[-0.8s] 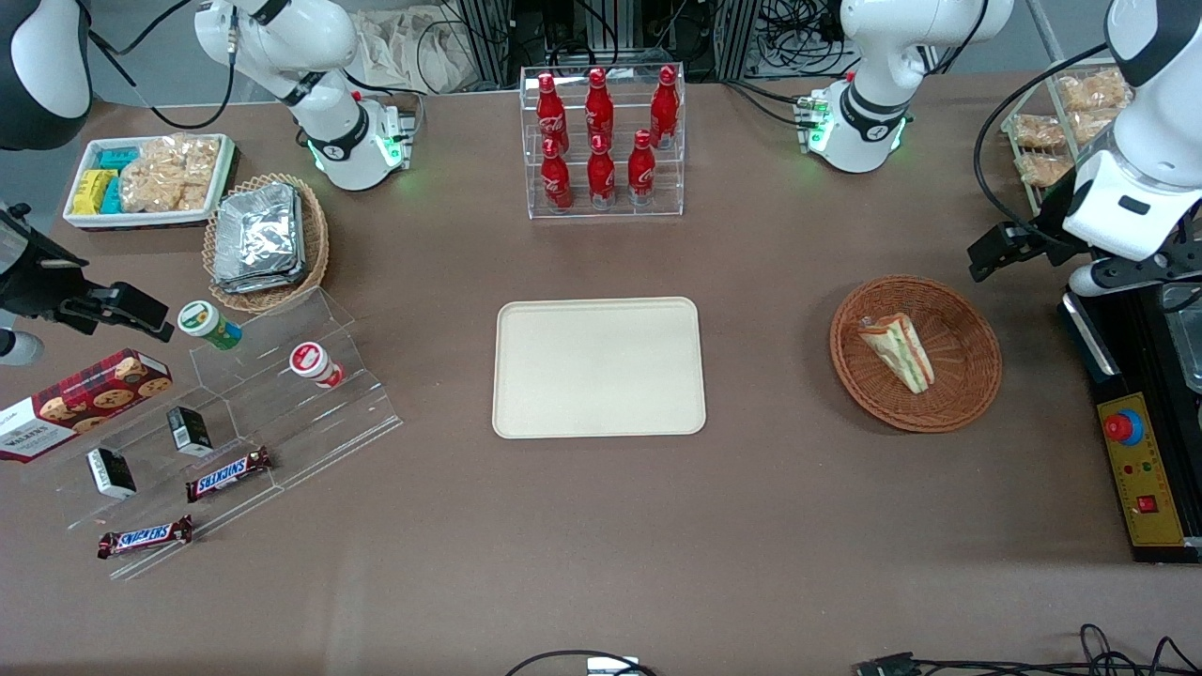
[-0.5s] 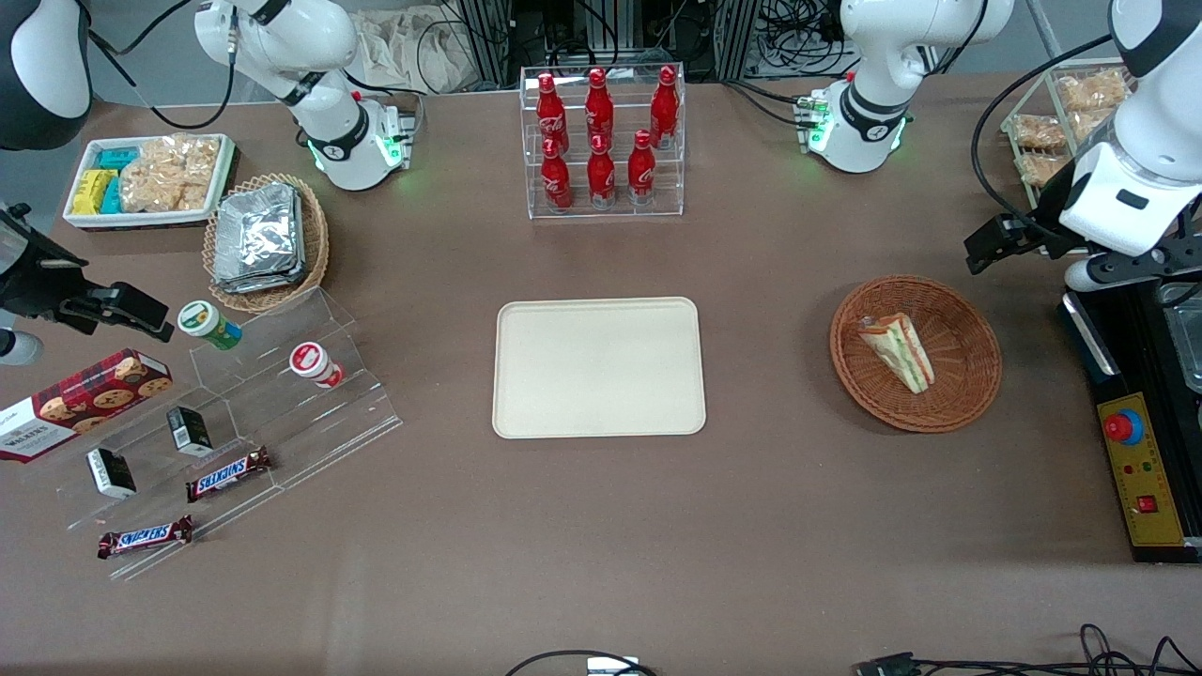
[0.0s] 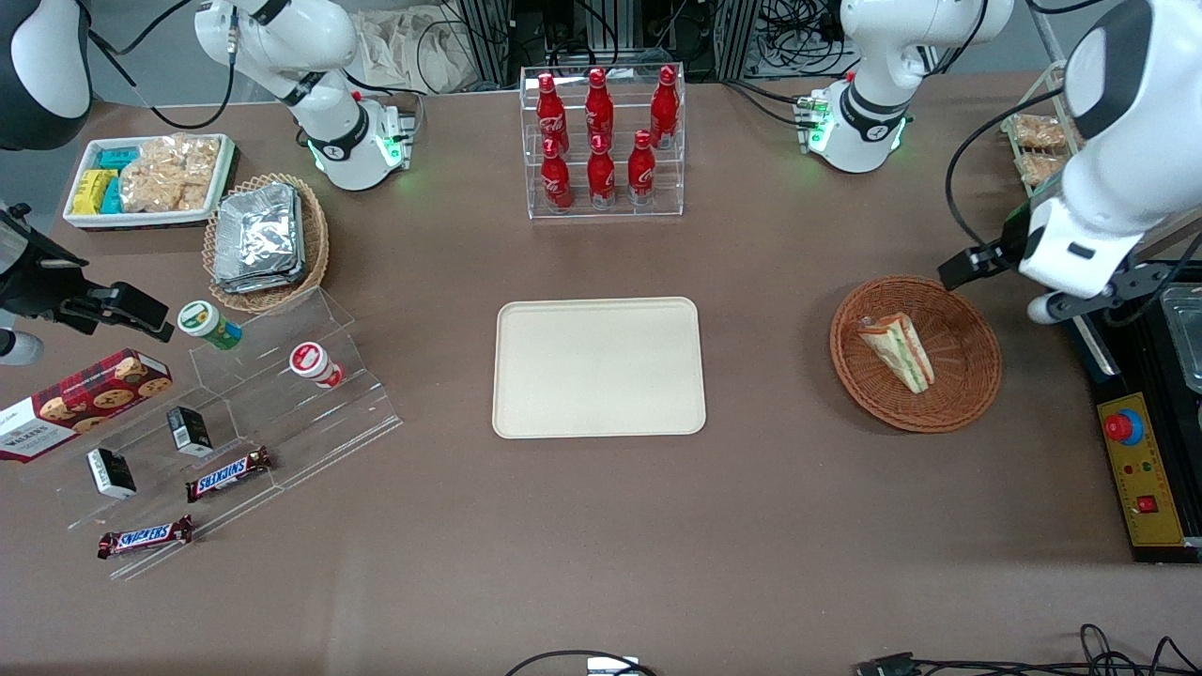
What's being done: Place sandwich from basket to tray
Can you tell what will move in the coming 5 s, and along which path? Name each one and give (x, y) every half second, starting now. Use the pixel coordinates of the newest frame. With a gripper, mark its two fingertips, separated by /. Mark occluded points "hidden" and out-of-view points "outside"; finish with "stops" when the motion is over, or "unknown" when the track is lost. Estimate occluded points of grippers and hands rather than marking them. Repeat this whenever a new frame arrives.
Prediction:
wrapped triangular sandwich: (900, 351) (900, 351) (900, 351) (900, 351) (900, 351) (930, 323) (966, 283) (875, 270) (729, 283) (686, 331) (665, 373)
gripper: (946, 287)/(1010, 266) (898, 331)/(949, 311) (886, 359)/(930, 339) (880, 360)/(921, 341) (892, 356)/(905, 350) (918, 330)/(930, 325) (970, 278)/(982, 273) (886, 263)/(898, 261) (711, 256)/(722, 255) (663, 326)/(672, 326) (665, 366)/(673, 367)

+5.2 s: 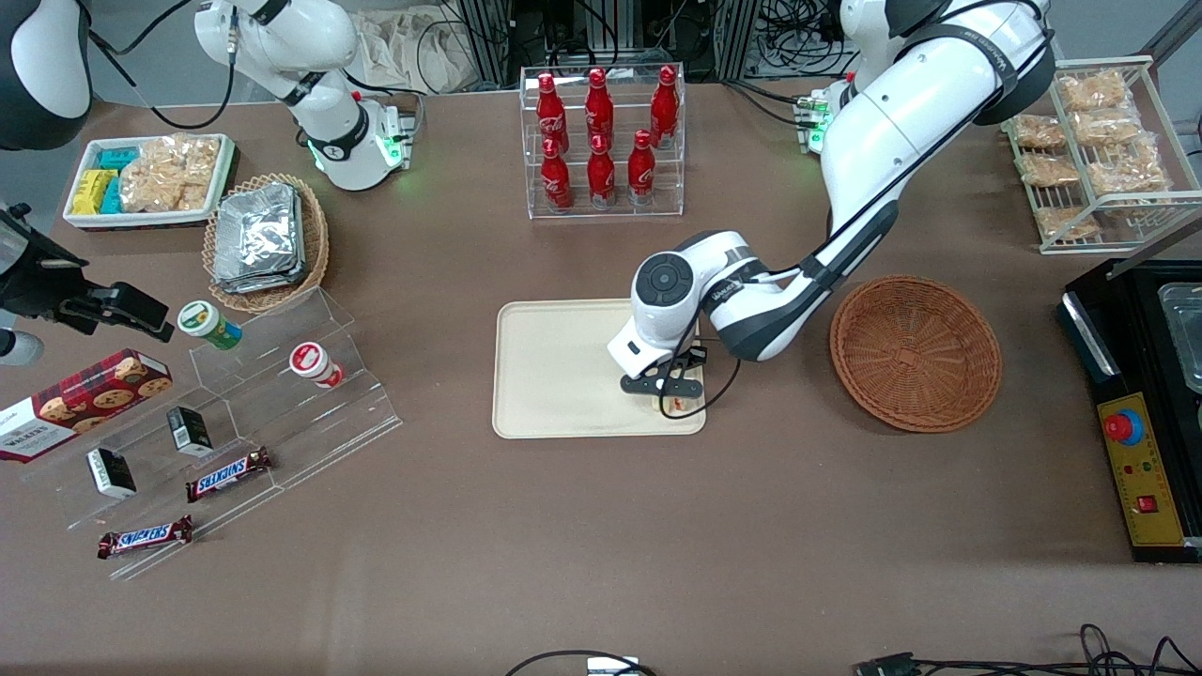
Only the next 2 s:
gripper: (662, 370)/(670, 370) (652, 369)/(680, 370) (642, 372)/(694, 369) (726, 346)/(790, 340) (950, 316)/(1021, 297)

